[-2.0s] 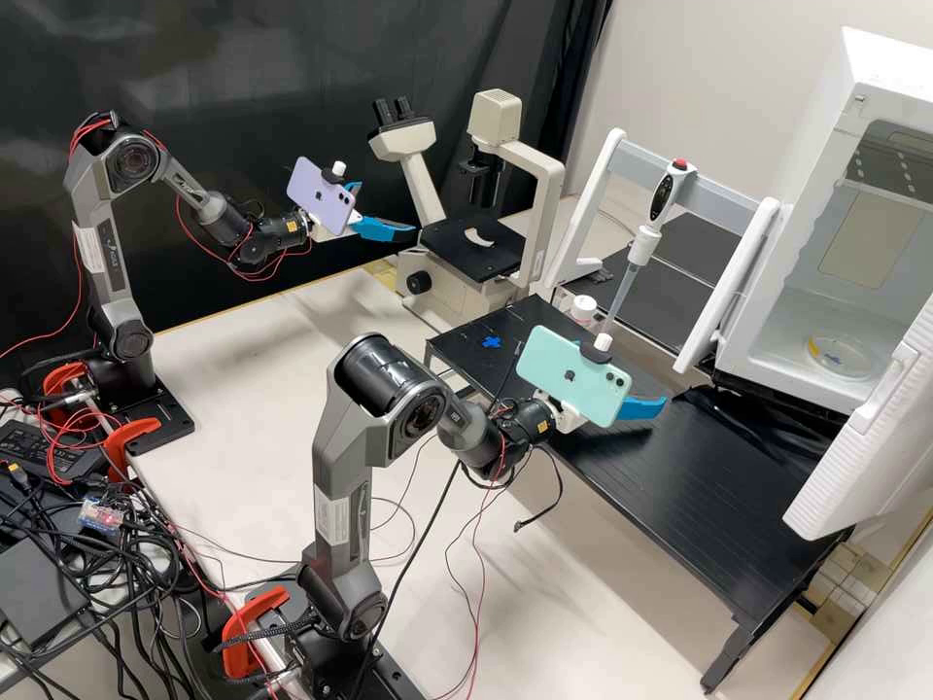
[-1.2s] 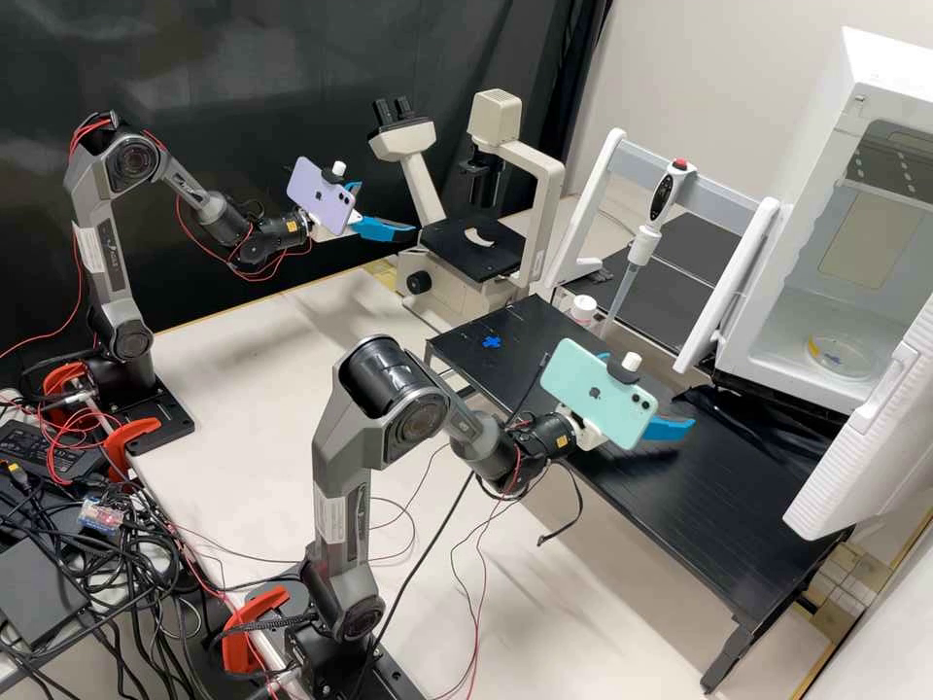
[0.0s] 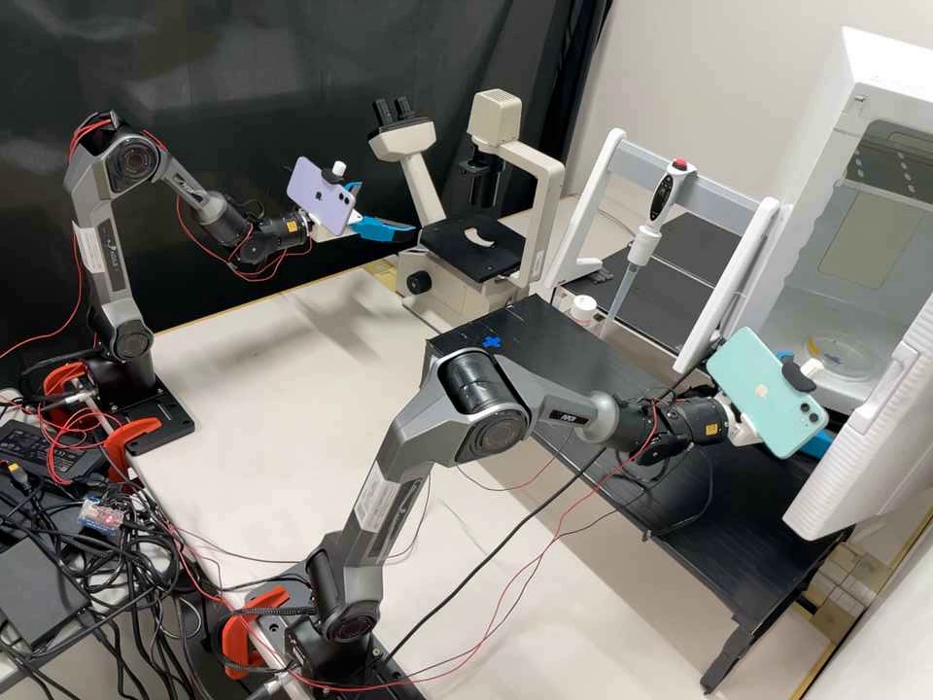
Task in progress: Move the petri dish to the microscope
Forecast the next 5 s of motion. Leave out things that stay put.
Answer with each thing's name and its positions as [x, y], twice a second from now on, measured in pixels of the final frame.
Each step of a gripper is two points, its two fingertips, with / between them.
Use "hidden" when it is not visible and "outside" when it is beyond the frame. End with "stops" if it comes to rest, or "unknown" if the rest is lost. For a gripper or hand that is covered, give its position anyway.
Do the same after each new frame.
clear petri dish: [841, 357] [841, 357] [841, 357] [841, 357] [841, 357] [841, 357] [841, 357] [842, 357] [845, 359] [845, 366] [833, 383]
robot's right gripper: [860, 452]/[794, 362] [881, 411]/[811, 330] [894, 411]/[822, 338] [898, 399]/[820, 332] [907, 385]/[830, 317] [886, 401]/[811, 336] [871, 384]/[820, 342] [869, 381]/[817, 339] [870, 383]/[818, 341] [867, 394]/[814, 352] [845, 417]/[791, 370]

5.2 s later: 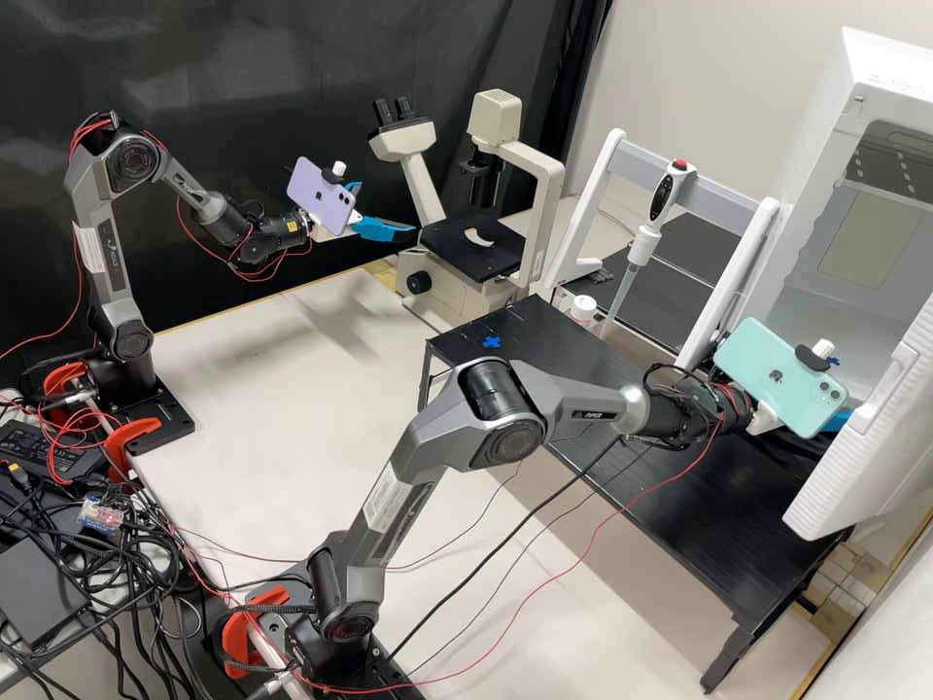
clear petri dish: [825, 392] [743, 381] [652, 350] [556, 280] [522, 241] [505, 228] [488, 220] hidden hidden hidden hidden
robot's right gripper: [829, 430]/[776, 379] [763, 447]/[712, 392] [668, 367]/[608, 328] [570, 288]/[506, 269] [539, 250]/[481, 241] [520, 204]/[465, 193] [513, 222]/[458, 207] [499, 246]/[447, 230] [505, 252]/[457, 234] [509, 235]/[460, 223] [512, 249]/[463, 234]

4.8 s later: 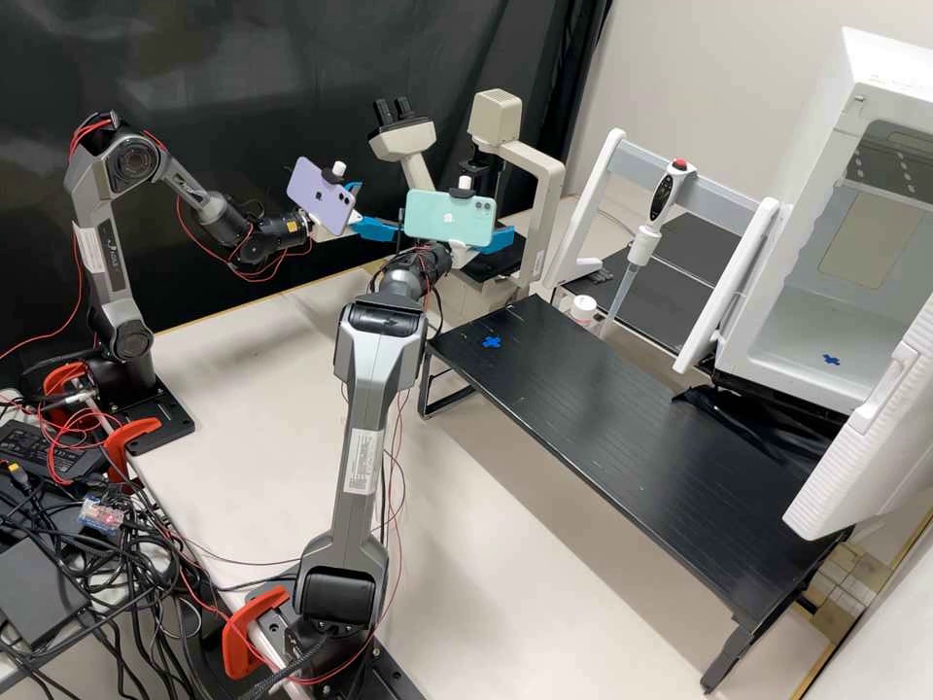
robot's right gripper: [507, 240]/[457, 228] [519, 256]/[470, 240] [532, 263]/[458, 240] [519, 261]/[470, 245] [519, 261]/[469, 244] [514, 259]/[465, 242] [504, 242]/[453, 228] [508, 240]/[459, 224] [508, 246]/[456, 228] [518, 253]/[446, 230] [518, 261]/[445, 239]

